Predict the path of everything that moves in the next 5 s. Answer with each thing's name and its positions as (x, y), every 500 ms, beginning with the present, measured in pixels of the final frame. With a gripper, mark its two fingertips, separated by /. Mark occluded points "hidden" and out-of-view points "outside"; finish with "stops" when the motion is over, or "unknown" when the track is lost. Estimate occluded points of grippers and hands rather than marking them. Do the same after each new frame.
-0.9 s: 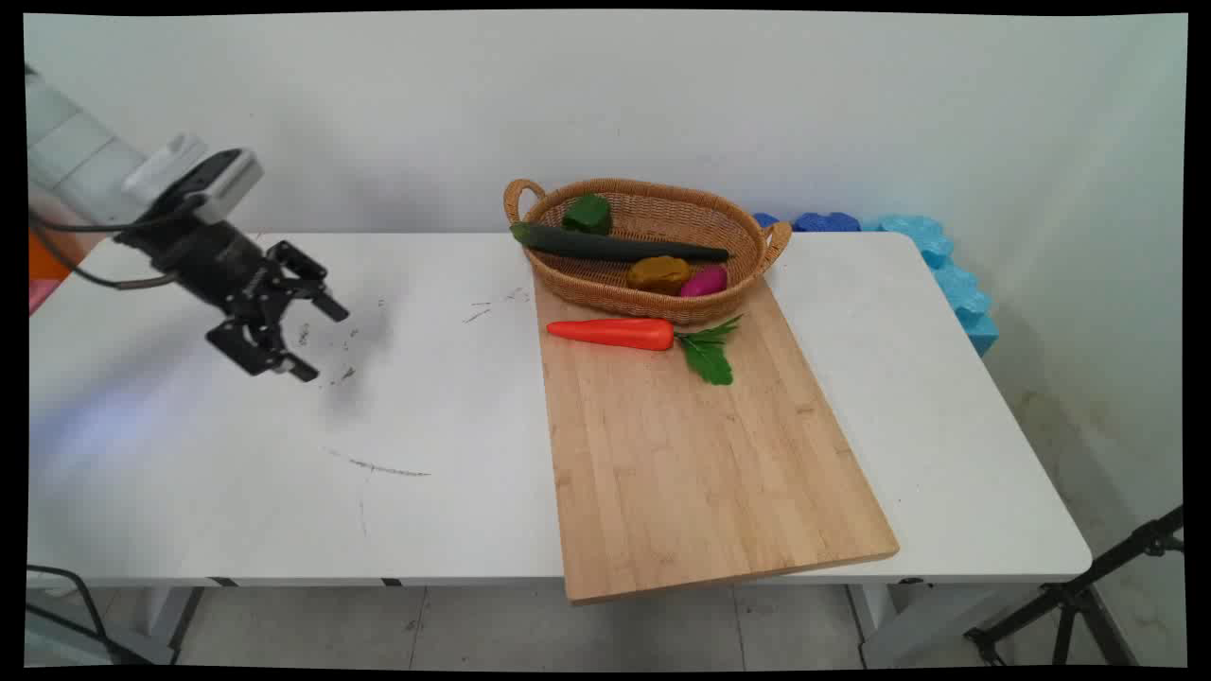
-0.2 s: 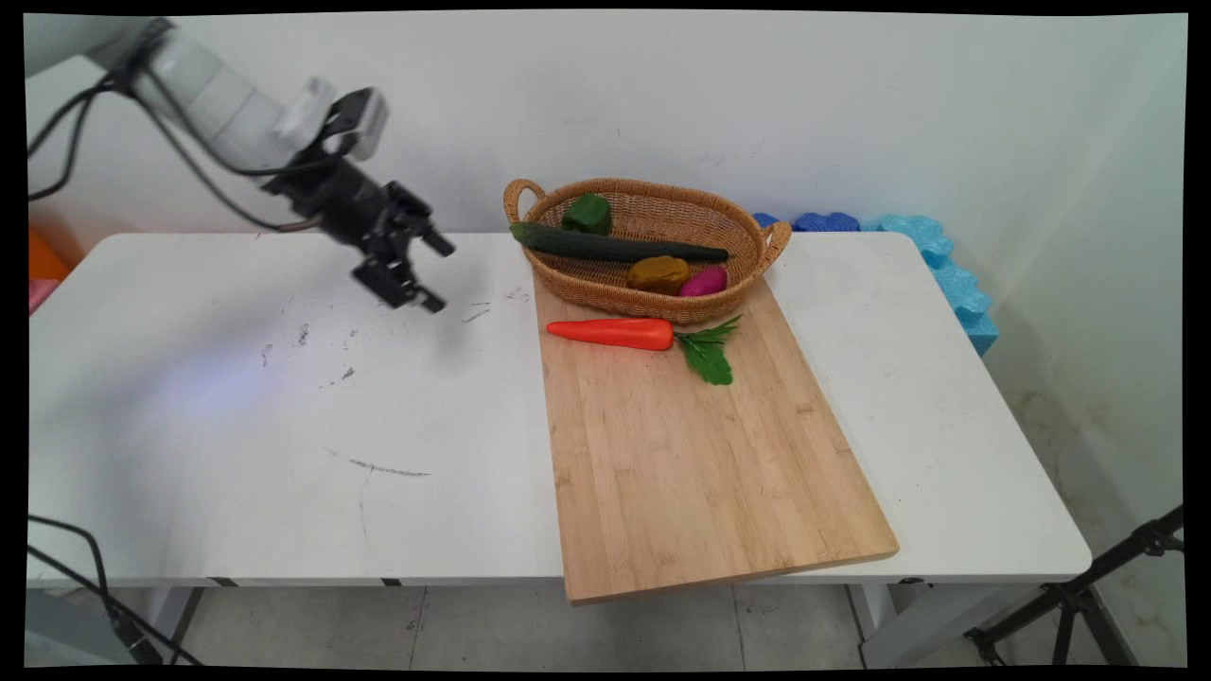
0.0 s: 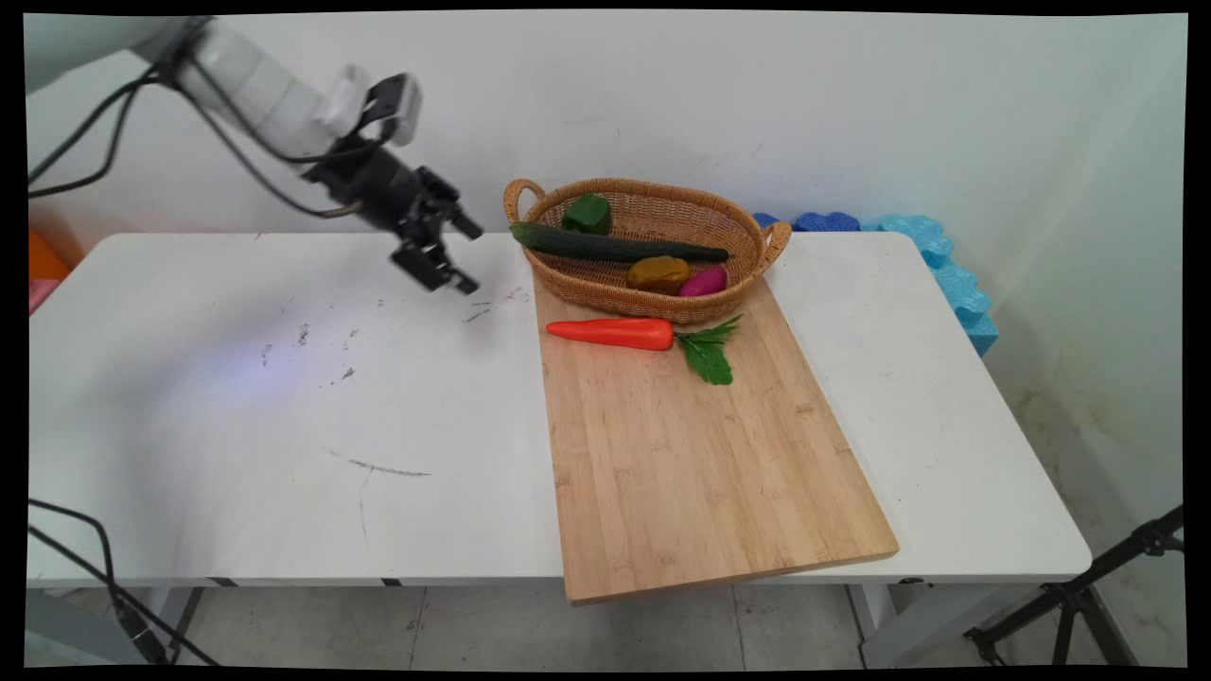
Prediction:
dark green cucumber: (617, 248) (617, 248) (617, 248) (617, 248) (622, 253) (622, 247) (612, 226) (591, 215) (573, 232) (570, 285) (591, 346)
black robot gripper: (473, 289)/(479, 233) (526, 254)/(537, 204) (571, 255)/(579, 208) (598, 275)/(604, 229) (604, 272)/(608, 243) (601, 261)/(605, 236) (591, 241)/(595, 216) (570, 232)/(574, 206) (552, 250)/(559, 223) (553, 305)/(561, 277) (576, 367)/(583, 338)

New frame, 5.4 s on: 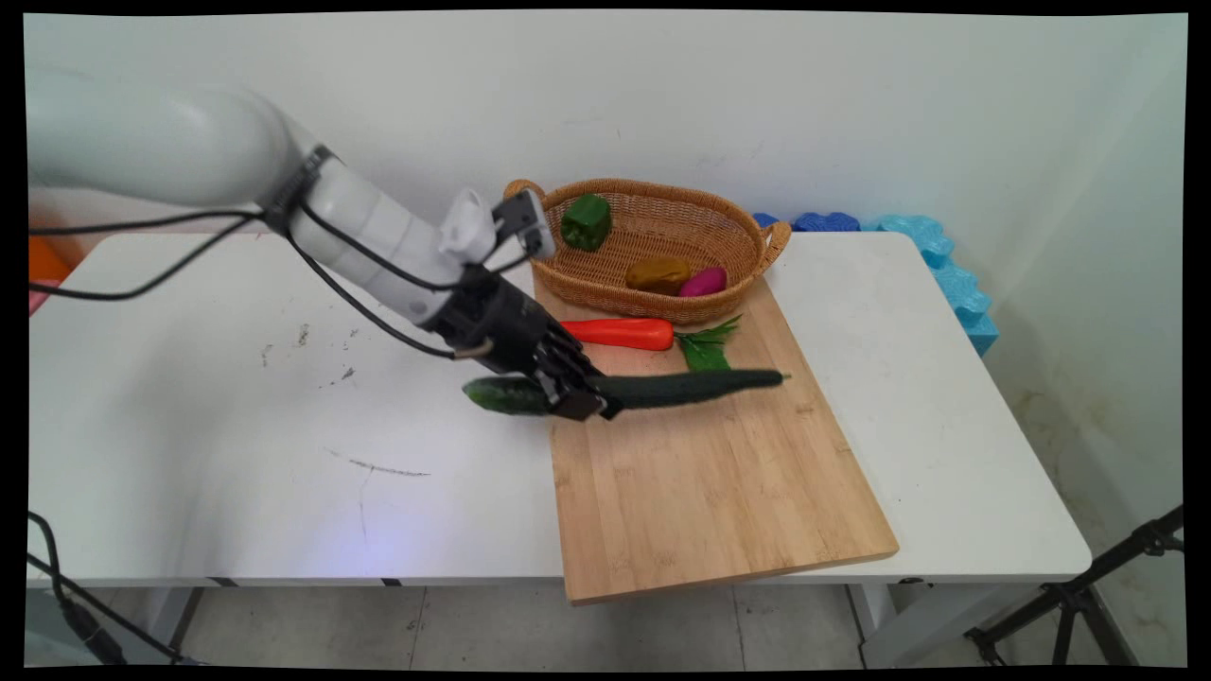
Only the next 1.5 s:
dark green cucumber: (621, 392) (642, 424) (663, 455) (677, 477)
black robot gripper: (605, 412)/(611, 382) (626, 444)/(631, 415) (647, 476)/(651, 447) (660, 498)/(664, 469)

